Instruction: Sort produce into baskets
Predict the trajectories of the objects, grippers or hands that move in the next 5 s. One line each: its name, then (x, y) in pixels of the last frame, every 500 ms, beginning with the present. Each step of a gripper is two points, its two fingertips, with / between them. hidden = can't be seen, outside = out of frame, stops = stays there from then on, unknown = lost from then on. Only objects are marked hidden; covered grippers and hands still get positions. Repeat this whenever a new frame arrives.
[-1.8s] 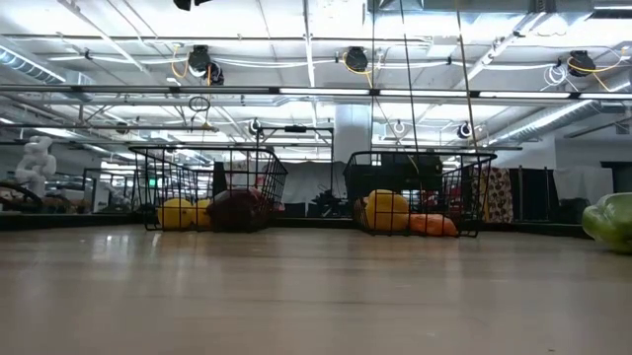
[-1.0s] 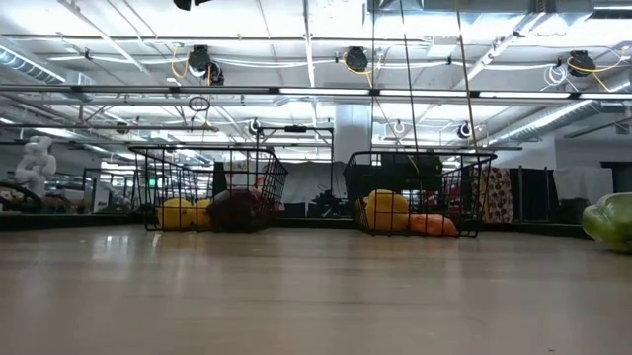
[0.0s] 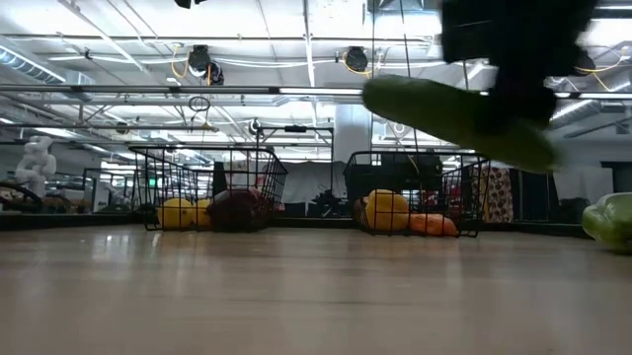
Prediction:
green cucumber: (459, 122) (391, 79) (402, 136) (406, 175) (414, 189) (422, 199) (431, 209) stops
robot's left gripper: outside outside outside outside (243, 19)/outside outside outside outside outside outside (39, 139)/outside
robot's right gripper: (493, 140)/(493, 162) (386, 90)/(399, 104) (399, 150)/(413, 152) (409, 180)/(427, 179) (410, 156)/(433, 156) (411, 66)/(427, 85) (401, 75)/(418, 93) stops

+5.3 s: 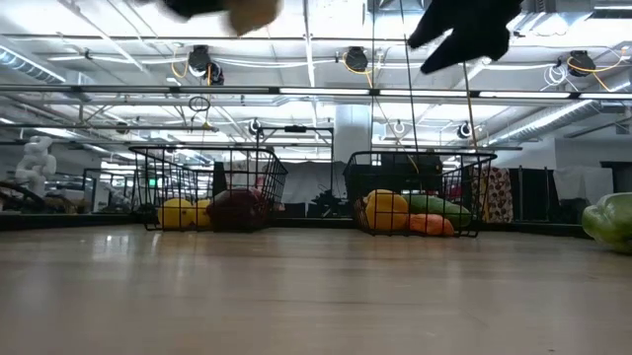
white garlic bulb: (251, 10) (339, 20) (380, 116) (396, 186) (415, 219) stops
light green lettuce: (617, 223) (617, 223) (617, 223) (617, 223) (617, 223) (617, 223) (617, 223) (617, 223) (609, 223) (552, 186) (464, 124)
robot's left gripper: (249, 11)/outside outside (381, 101)/(392, 104) (373, 113)/(391, 115) (346, 48)/(360, 38) (319, 57)/(326, 43) (319, 54)/(326, 40) (320, 54)/(327, 40) (320, 54)/(326, 40) (320, 54)/(326, 40) (300, 29)/(304, 13)
robot's right gripper: (408, 51)/(421, 73) outside/(447, 21) outside/(451, 25) (490, 55)/(503, 81) (594, 130)/(627, 135) (584, 145)/outside (582, 197)/outside (606, 240)/outside (576, 241)/outside (576, 235)/outside (464, 148)/(509, 134)

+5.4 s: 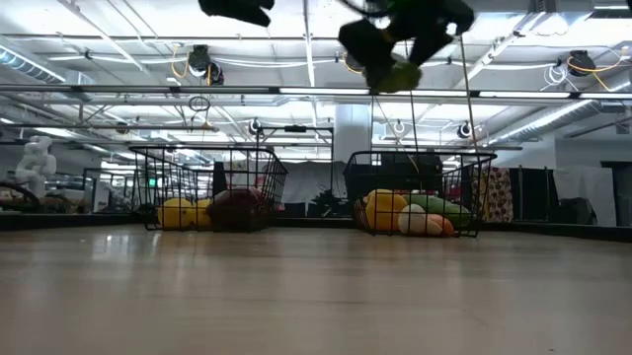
white garlic bulb: (417, 220) (417, 220) (417, 220) (402, 220) stops
light green lettuce: (394, 74) (395, 112) (397, 150) (418, 189) (422, 198) stops
robot's left gripper: (270, 23)/(273, 6) (267, 26)/(269, 11) (273, 17)/(278, 0) (272, 18)/(277, 3) (268, 17)/(276, 3) (268, 23)/(271, 9) (237, 17)/(237, 14) (201, 58)/(201, 57) (175, 74)/(174, 73) (173, 70)/(172, 69) (173, 58)/(173, 58)
robot's right gripper: (378, 87)/(411, 74) (393, 131)/(415, 110) (377, 155)/(400, 132) (380, 141)/(402, 117) (444, 54)/(466, 48) (462, 61)/(466, 61) (504, 64)/(504, 64) (520, 117)/(520, 117) (519, 136)/(519, 136) (504, 121)/(504, 121) (507, 101)/(507, 101)

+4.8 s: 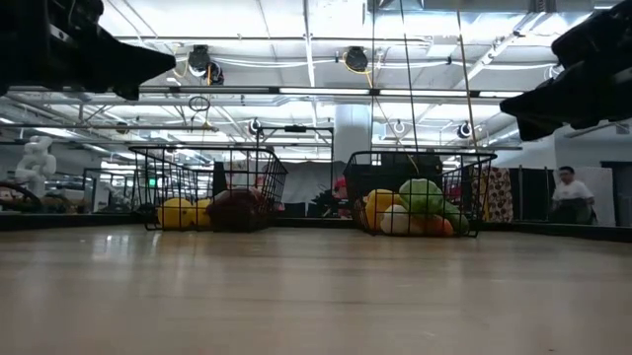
robot's left gripper: (173, 60)/(173, 60) (175, 63)/(175, 62) (170, 72)/(169, 71) (162, 79)/(161, 78) (162, 87)/(161, 86) (162, 88)/(161, 87) (162, 88)/(161, 87) (162, 83)/(162, 82) stops
robot's right gripper: (501, 106)/(501, 106) (512, 100)/(512, 100) (514, 101)/(514, 101) (514, 85)/(514, 85) (510, 78)/(510, 78) (508, 85)/(508, 85) (504, 84)/(504, 84) stops

